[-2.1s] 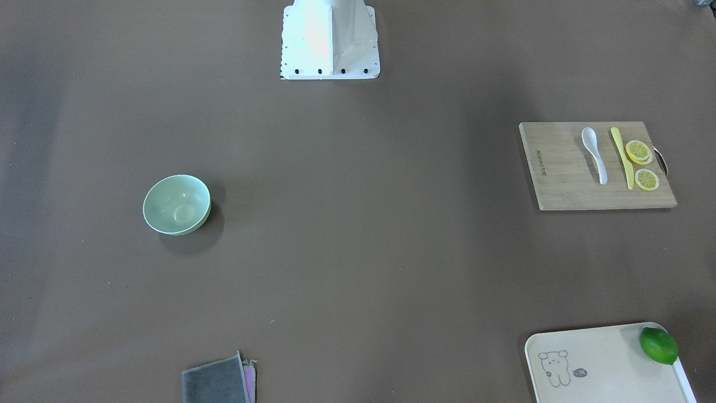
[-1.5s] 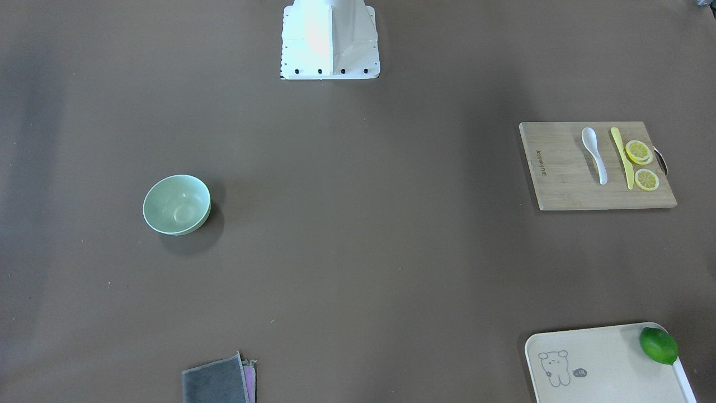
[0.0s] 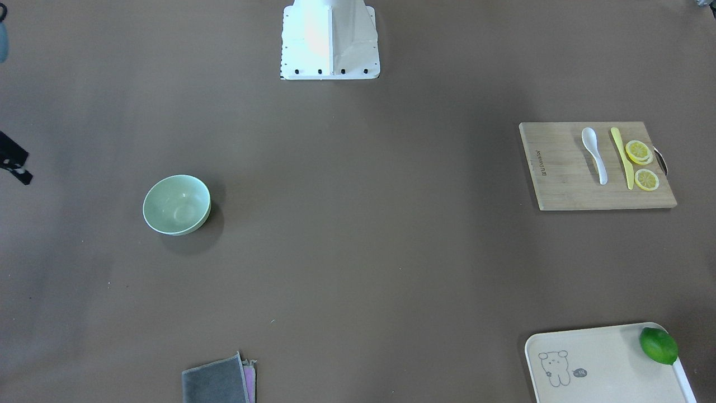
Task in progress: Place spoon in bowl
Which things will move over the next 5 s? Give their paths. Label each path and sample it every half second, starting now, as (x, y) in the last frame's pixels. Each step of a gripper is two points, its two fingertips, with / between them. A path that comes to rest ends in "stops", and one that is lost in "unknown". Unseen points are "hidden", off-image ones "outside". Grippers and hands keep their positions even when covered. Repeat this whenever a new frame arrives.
pale green bowl: (177, 205) (188, 206) (199, 206) (228, 204) (311, 191) (332, 191) (344, 193) (351, 195) stops
robot's left gripper: outside outside outside outside outside outside/(715, 159) (695, 173)/(655, 167) (655, 165)/(619, 165) (648, 157)/(616, 158) (631, 160)/(606, 160) (620, 164)/(603, 164)
robot's right gripper: (28, 181)/outside (153, 204)/(115, 203) (175, 206)/(145, 203) (203, 204)/(201, 204) (289, 191)/(287, 191) (344, 194)/(328, 191) (313, 218)/(272, 212) (155, 232)/(106, 234) (4, 215)/outside outside outside

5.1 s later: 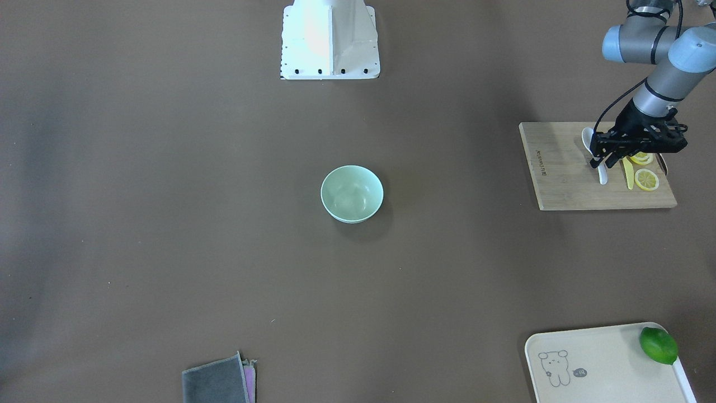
white spoon: (594, 153) (525, 165) (455, 176) (399, 187) (383, 195) (367, 204) (359, 208) stops
robot's left gripper: (618, 164)/(602, 165) (597, 173)/(591, 173) (519, 200)/(513, 200) (394, 200)/(387, 201) (367, 208)/(359, 209) (395, 200)/(359, 205) (516, 184)/(471, 187) outside/(682, 154) outside outside outside

